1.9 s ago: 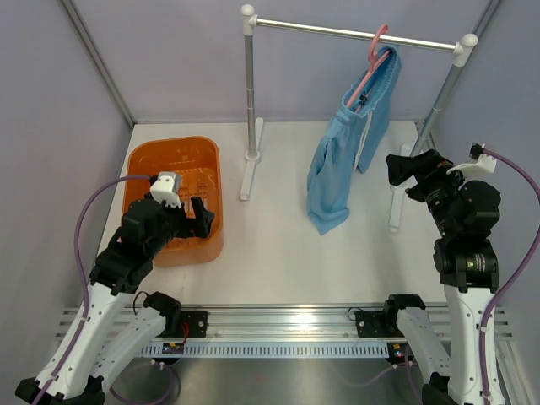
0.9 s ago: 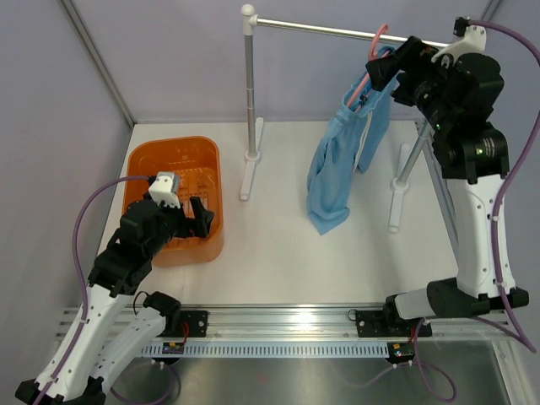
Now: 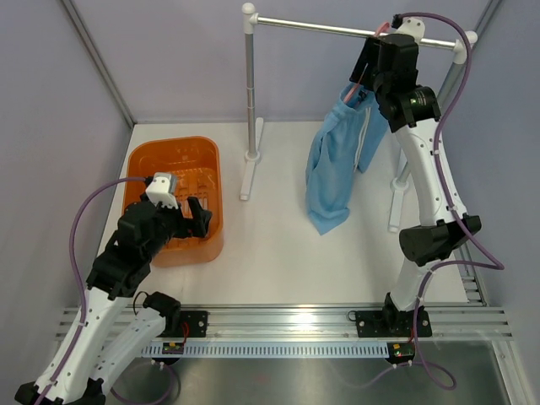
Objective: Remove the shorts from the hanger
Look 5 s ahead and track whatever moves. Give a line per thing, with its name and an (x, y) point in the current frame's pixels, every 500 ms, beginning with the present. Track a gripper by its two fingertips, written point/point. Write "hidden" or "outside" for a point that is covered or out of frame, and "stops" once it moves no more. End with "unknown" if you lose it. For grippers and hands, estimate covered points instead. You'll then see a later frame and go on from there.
light blue shorts: (347, 142) (351, 145) (350, 147) (349, 149) (346, 179) (322, 216) (309, 228) (308, 227) (307, 225) (310, 222) (315, 221)
pink plastic hanger: (364, 85) (371, 85) (371, 87) (370, 88) (352, 122) (314, 173) (301, 187) (300, 186) (301, 183) (306, 179) (312, 175)
robot's left gripper: (180, 209)/(210, 212) (180, 209)/(210, 212) (180, 209)/(210, 212) (180, 205)/(211, 208) (190, 178)/(220, 180) (222, 161)/(249, 161) (247, 155)/(273, 156) (258, 159)/(271, 159) (265, 154)/(265, 154) (263, 139)/(263, 139) (263, 131)/(263, 131)
robot's right gripper: (359, 68)/(383, 75) (368, 70)/(374, 72) (368, 72)/(368, 72) (367, 74)/(367, 74) (352, 105)/(353, 105) (298, 170)/(298, 169) (290, 175)/(290, 174) (288, 174)/(289, 174) (289, 172)/(290, 172) (297, 166)/(298, 166) (305, 165)/(305, 164)

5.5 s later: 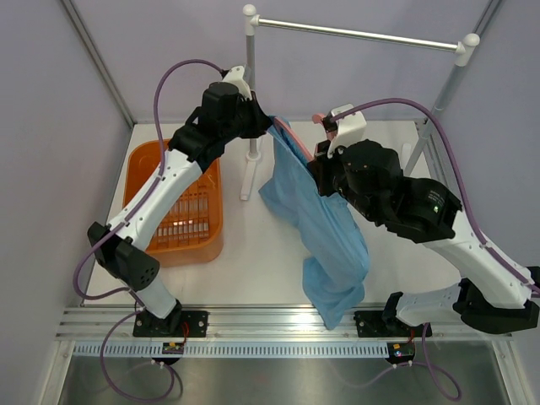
light blue shorts: (319, 219) (318, 231) (316, 243) (282, 227) (211, 114) (170, 128) (187, 185) (190, 202) stops
pink plastic hanger: (318, 171) (324, 155) (330, 138) (333, 126) (336, 152) (337, 161) (343, 159) (350, 138) (354, 106) (355, 82) (357, 89)
robot's left gripper: (268, 120)/(268, 120) (268, 141)/(268, 141) (281, 160)/(281, 160) (263, 146)/(263, 146) (153, 2)/(153, 2) (111, 31)/(111, 31) (172, 140)/(189, 136) (166, 176)/(201, 172) (173, 187)/(207, 186) (168, 187)/(202, 187) (170, 190)/(204, 189)
robot's right gripper: (311, 164)/(312, 164) (316, 157)/(317, 156) (322, 126)/(323, 126) (336, 98)/(337, 98) (334, 131)/(335, 131) (334, 136)/(335, 135) (338, 136)/(339, 136) (346, 120)/(347, 120) (351, 65)/(352, 65) (356, 60)/(356, 60) (357, 70)/(357, 70)

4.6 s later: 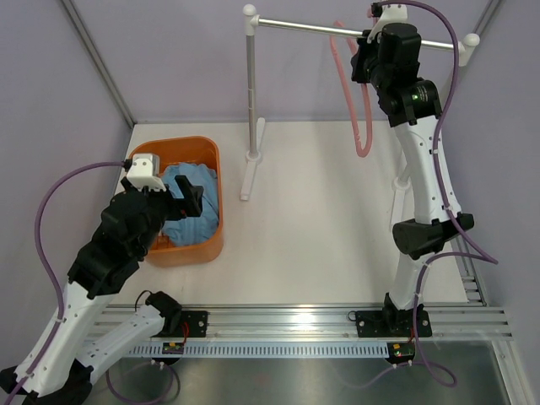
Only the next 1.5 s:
pink plastic hanger: (355, 81) (356, 90) (356, 94) (365, 93)
robot's right gripper: (355, 61)/(356, 61) (356, 70)/(356, 70) (354, 75)/(359, 75) (358, 69)/(380, 72)

